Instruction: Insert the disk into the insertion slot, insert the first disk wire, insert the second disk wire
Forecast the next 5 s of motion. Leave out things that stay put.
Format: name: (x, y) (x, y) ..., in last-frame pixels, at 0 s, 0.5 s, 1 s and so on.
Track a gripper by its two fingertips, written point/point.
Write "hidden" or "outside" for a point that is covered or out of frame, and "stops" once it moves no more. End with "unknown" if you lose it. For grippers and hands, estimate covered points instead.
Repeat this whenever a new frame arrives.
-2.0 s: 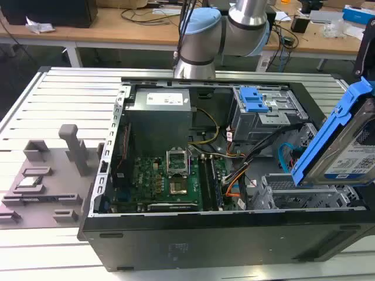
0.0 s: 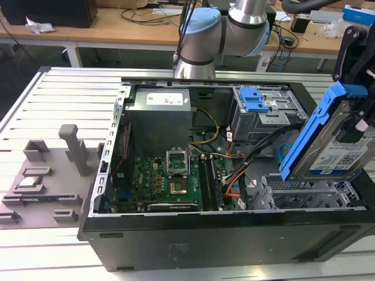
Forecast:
hard disk in blue caddy: (335, 136) (334, 138) (330, 141) (325, 145) (321, 146) (317, 149) (314, 153) (312, 157) (309, 162) (306, 166) (302, 175)
black robot gripper: (347, 140)/(343, 131) (346, 142)/(342, 133) (342, 145)/(338, 136) (336, 150)/(332, 141) (330, 151)/(327, 142) (326, 153)/(323, 144) (322, 156)/(319, 148) (318, 160)/(316, 151) (315, 164)/(312, 155) (311, 169)/(309, 160) (309, 172)/(305, 161)

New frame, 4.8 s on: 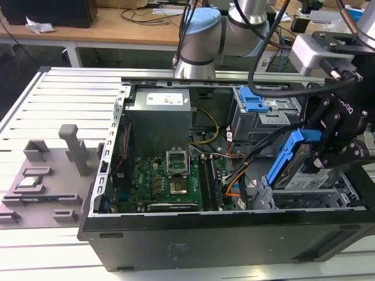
hard disk in blue caddy: (305, 169) (297, 184) (290, 198) (289, 201) stops
black robot gripper: (309, 172)/(307, 163) (309, 172)/(302, 160) (309, 173)/(297, 156) (312, 169)/(300, 154) (315, 164)/(305, 153) (319, 159)/(309, 151) (320, 155)/(311, 149) (318, 154)/(309, 148) (315, 153)/(307, 147) (314, 153)/(305, 146) (312, 155)/(304, 148)

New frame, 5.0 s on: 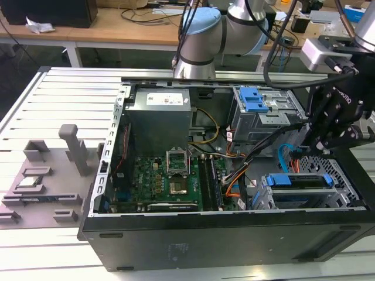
red and black power cable: (298, 160) (298, 160) (297, 160) (296, 160) (299, 163) (301, 165) (303, 168) stops
black robot gripper: (312, 155)/(304, 148) (311, 157)/(301, 150) (309, 157)/(303, 152) (308, 156)/(305, 152) (312, 165)/(310, 161) (314, 172)/(312, 168) (315, 177)/(313, 174) stops

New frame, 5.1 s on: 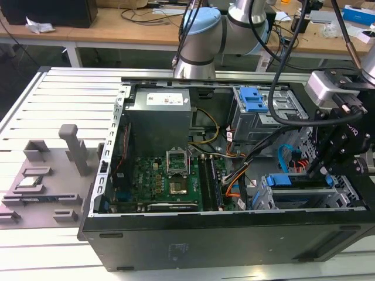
black robot gripper: (315, 179)/(312, 175) (316, 179)/(312, 173) (321, 174)/(315, 166) (322, 162)/(316, 155) (324, 159)/(318, 152) (324, 159)/(318, 152) (325, 161)/(316, 150) (317, 160)/(307, 147) (309, 160)/(299, 147) (299, 161)/(290, 150) (298, 161)/(289, 151)

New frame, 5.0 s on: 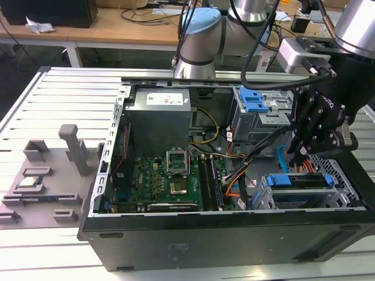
blue SATA data cable: (286, 155) (286, 156) (286, 157) (288, 159) (289, 162) stops
black robot gripper: (298, 161)/(289, 151) (296, 160)/(292, 153) (297, 162)/(294, 158) (300, 169)/(297, 165) (303, 177)/(301, 173) (303, 177)/(301, 173) (303, 177)/(301, 173) (304, 177)/(302, 173) (304, 177)/(302, 173) (304, 177)/(302, 172) (305, 175)/(301, 170)

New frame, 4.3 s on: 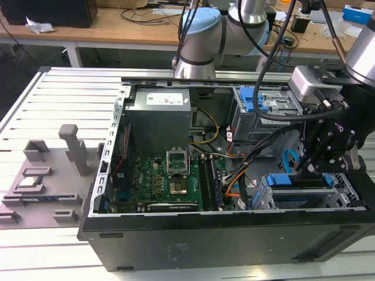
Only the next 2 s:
black robot gripper: (304, 177)/(302, 173) (305, 176)/(301, 171) (306, 175)/(301, 168) (306, 173)/(301, 165) (307, 172)/(301, 163)

